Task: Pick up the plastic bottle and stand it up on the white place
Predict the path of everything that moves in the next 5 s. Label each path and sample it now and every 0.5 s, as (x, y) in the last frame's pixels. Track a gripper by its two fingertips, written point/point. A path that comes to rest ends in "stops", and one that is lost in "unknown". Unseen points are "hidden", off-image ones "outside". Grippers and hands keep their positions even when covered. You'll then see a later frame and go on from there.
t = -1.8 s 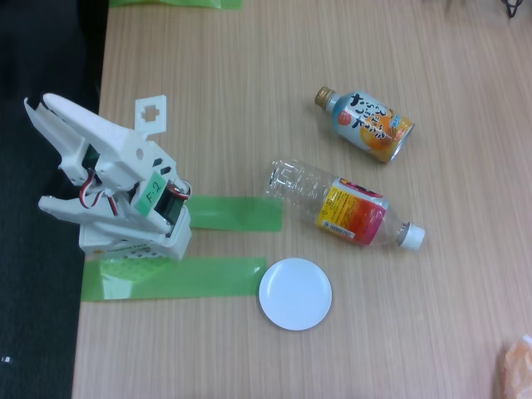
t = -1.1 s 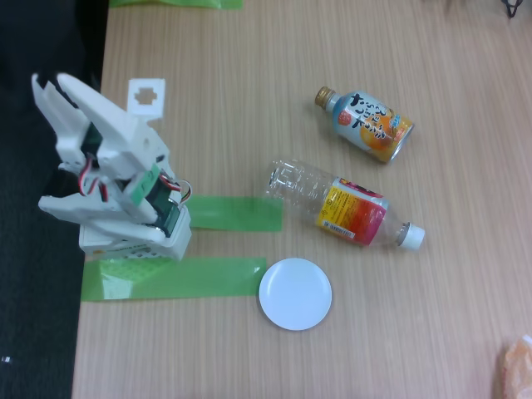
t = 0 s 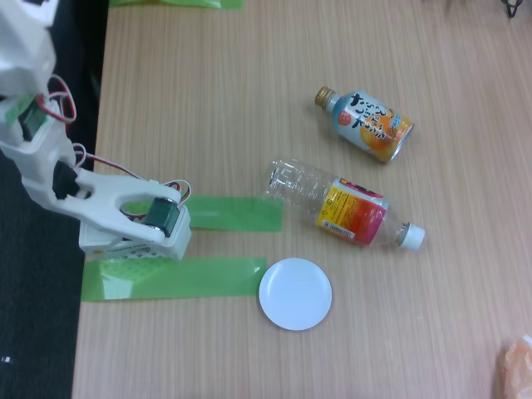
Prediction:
clear plastic bottle with red and yellow label: (343, 206) (343, 206) (343, 206) (343, 206) (343, 206) (343, 205) (343, 203) (343, 204) (344, 207) (347, 211) (375, 192)
gripper: outside (415, 116)/(410, 101) (516, 231)/(519, 221) (460, 237)/(490, 199) (440, 241)/(471, 204) (410, 255)/(443, 224) (395, 250)/(414, 215) (406, 262)/(424, 227) (404, 262)/(422, 230) (405, 264)/(412, 252) (461, 234)/(467, 219)

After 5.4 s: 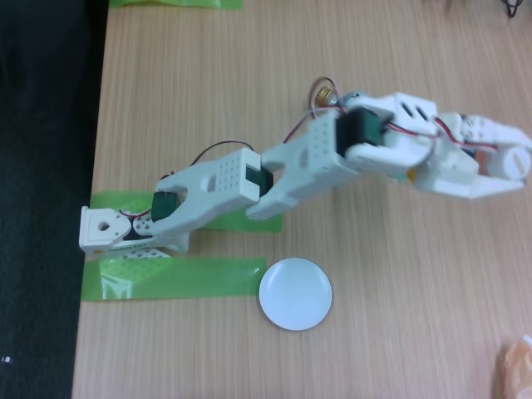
clear plastic bottle with red and yellow label: (424, 153) (399, 133) (337, 106) (238, 63) (259, 45) (395, 66) (393, 125) (366, 184) (342, 241) (309, 278) (305, 259)
gripper: (524, 180)/(528, 160) (470, 154)/(475, 129) (382, 130)/(388, 101) (174, 41)/(175, 8) (176, 8)/outside (369, 28)/outside (357, 114)/(358, 81) (352, 200)/(356, 176) (310, 224)/(317, 200) (298, 266)/(309, 245) (303, 228)/(312, 207)

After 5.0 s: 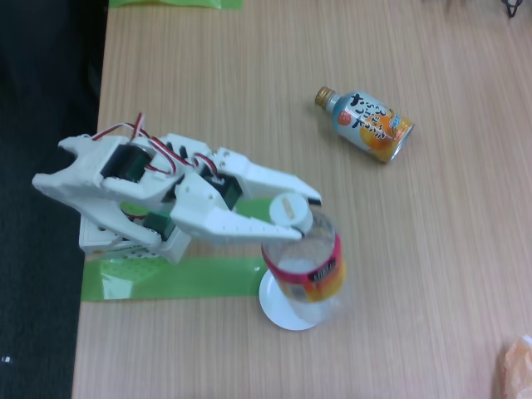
clear plastic bottle with red and yellow label: (305, 259) (288, 255) (289, 263) (293, 257) (300, 257) (305, 260) (304, 268) (298, 274) (293, 272) stops
gripper: (303, 228)/(312, 207) (280, 221)/(288, 201) (292, 238)/(300, 218) (306, 229)/(312, 210) (310, 231)/(316, 212) (318, 233)/(323, 214) (311, 252)/(318, 233) (311, 252)/(318, 233) (305, 249)/(312, 231) stops

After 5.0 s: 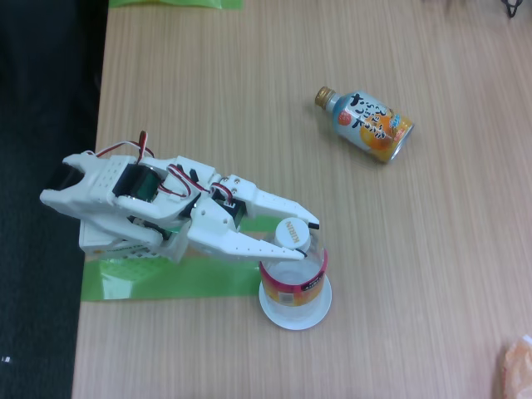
clear plastic bottle with red and yellow label: (293, 272) (294, 271) (296, 270) (300, 270) (304, 272) stops
gripper: (305, 250)/(312, 232) (308, 255)/(317, 233) (308, 258)/(317, 235) (309, 258)/(324, 221) (308, 260)/(325, 215) (299, 266)/(320, 220) (252, 199)/(272, 142) (221, 149)/(188, 97) (83, 99)/(42, 84) (36, 95)/(15, 94) (38, 97)/(35, 97)

